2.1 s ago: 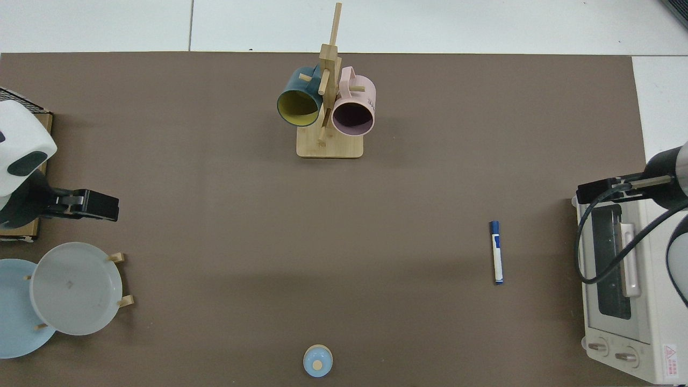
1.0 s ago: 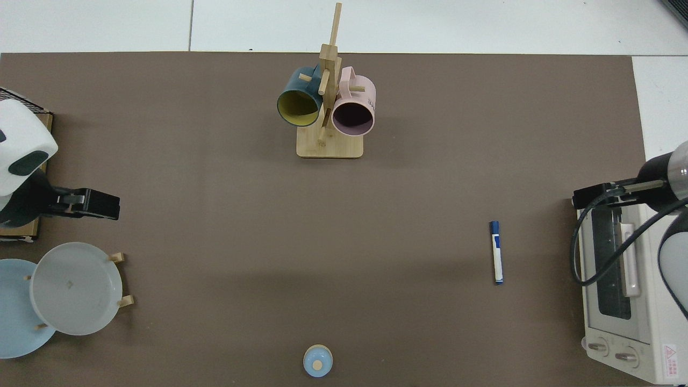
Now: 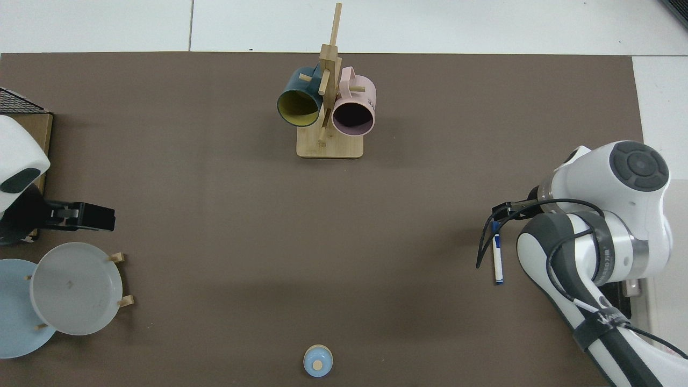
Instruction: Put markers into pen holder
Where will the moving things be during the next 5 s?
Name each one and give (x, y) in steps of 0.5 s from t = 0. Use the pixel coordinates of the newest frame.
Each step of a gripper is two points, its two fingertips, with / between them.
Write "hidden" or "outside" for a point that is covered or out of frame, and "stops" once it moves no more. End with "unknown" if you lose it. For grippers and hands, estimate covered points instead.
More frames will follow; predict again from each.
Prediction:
white marker with blue cap: (497, 253) (497, 253) (497, 253) (497, 253) (487, 251) (451, 247) (374, 244) (314, 231) (274, 229) (252, 233) (249, 236)
robot's left gripper: (111, 226)/(49, 224) (112, 227)/(50, 225) (119, 193)/(59, 191) (127, 192)/(71, 190) (134, 198)/(78, 194) (133, 201)/(78, 198) (155, 209)/(103, 201) (164, 222)/(125, 189) (192, 232)/(175, 182) (209, 233)/(210, 178) (202, 247)/(207, 193)
robot's right gripper: (540, 216)/(499, 219) (525, 234)/(487, 234) (521, 238)/(487, 238) (511, 240)/(487, 239) (492, 238)/(485, 237) (456, 231)/(449, 228) (389, 236)/(383, 230) (327, 228)/(325, 220) (284, 226)/(284, 217) (269, 239)/(269, 230) (270, 239)/(269, 230)

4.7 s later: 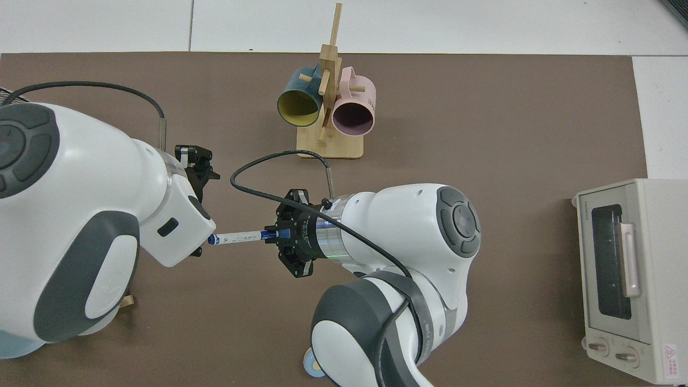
white marker with blue cap: (249, 236) (249, 236) (249, 235) (247, 234) (244, 232) (189, 221) (132, 212) (43, 207) hidden hidden hidden
robot's left gripper: (209, 234)/(214, 179) (196, 255)/(202, 201) (217, 261)/(224, 213) (235, 240)/(237, 228) (226, 237)/(228, 225) (167, 231)/(167, 219) (88, 223)/(86, 212) outside outside outside outside
robot's right gripper: (269, 240)/(269, 231) (270, 239)/(269, 230) (268, 241)/(268, 231) (267, 239)/(267, 230) (273, 250)/(270, 222) (337, 260)/(307, 223) (456, 223)/(411, 207) (544, 200)/(494, 200) (591, 187)/(540, 196) (601, 199)/(549, 207) (626, 208)/(569, 217)

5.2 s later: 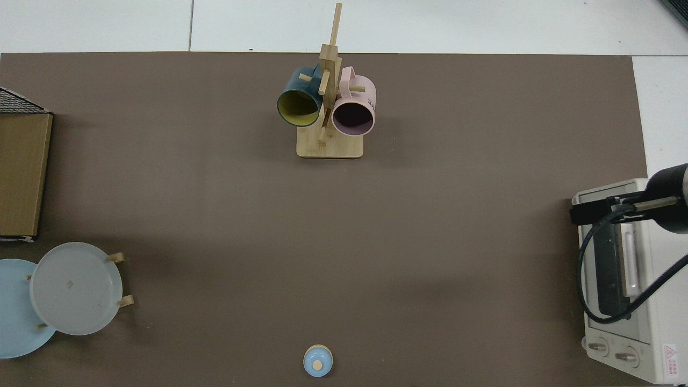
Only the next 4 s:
robot's left gripper: outside outside outside outside (90, 205)/(59, 170) (124, 197)/(79, 183) (107, 179)/(55, 166) (119, 193)/(62, 187) (127, 179)/(71, 174)

